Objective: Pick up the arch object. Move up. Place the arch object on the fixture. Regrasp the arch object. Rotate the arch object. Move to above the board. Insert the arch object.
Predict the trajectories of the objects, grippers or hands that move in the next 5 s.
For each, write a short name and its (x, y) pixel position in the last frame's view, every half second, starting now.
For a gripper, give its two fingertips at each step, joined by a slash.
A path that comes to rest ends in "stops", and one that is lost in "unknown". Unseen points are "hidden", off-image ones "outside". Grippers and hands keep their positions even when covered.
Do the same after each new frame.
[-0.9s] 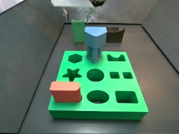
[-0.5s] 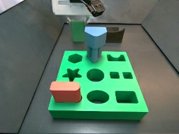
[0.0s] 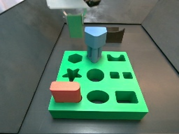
green arch block: (75, 26) (71, 15) (69, 7) (70, 3) hidden hidden hidden hidden (115, 5) (123, 11) (128, 19)
gripper: (80, 24)/(72, 24) (77, 14)/(68, 14) outside outside outside outside outside outside outside outside (138, 16)/(124, 15)

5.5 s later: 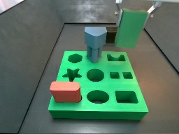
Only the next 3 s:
green arch block: (131, 28) (126, 34) (121, 42) (121, 44) (120, 45) (119, 47) (119, 48)
gripper: (137, 28)/(124, 27) (132, 34)/(120, 33) (127, 42)/(115, 40) (128, 44)/(116, 43) (126, 44)/(115, 43) (127, 44)/(116, 43) (123, 51)/(113, 50)

